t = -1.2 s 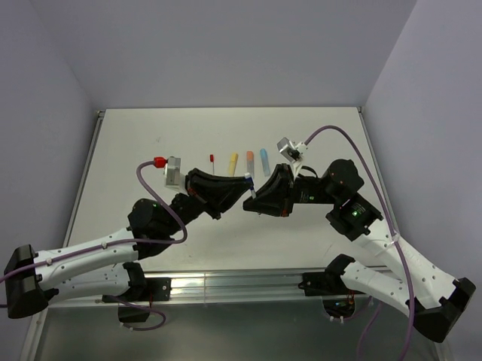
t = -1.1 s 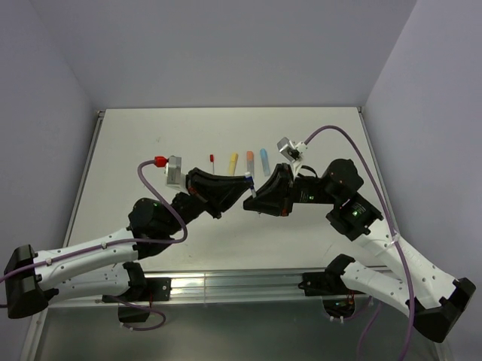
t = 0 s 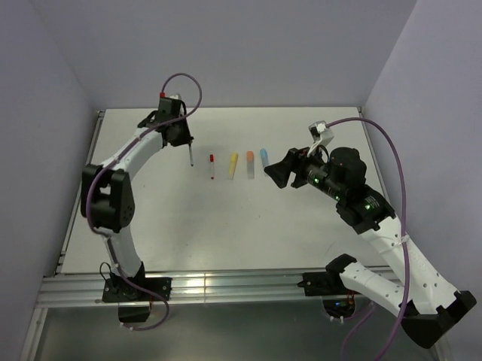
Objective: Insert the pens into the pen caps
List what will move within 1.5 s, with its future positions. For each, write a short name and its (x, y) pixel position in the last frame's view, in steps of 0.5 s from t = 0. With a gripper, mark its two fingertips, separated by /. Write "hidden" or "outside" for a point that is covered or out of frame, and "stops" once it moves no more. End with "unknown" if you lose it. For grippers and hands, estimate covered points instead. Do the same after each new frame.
white pen with blue cap: (191, 153) (192, 164) stops
robot's left gripper: (190, 141)/(190, 141) (190, 158)/(191, 158) (185, 160)/(198, 158) (167, 128)/(186, 124)

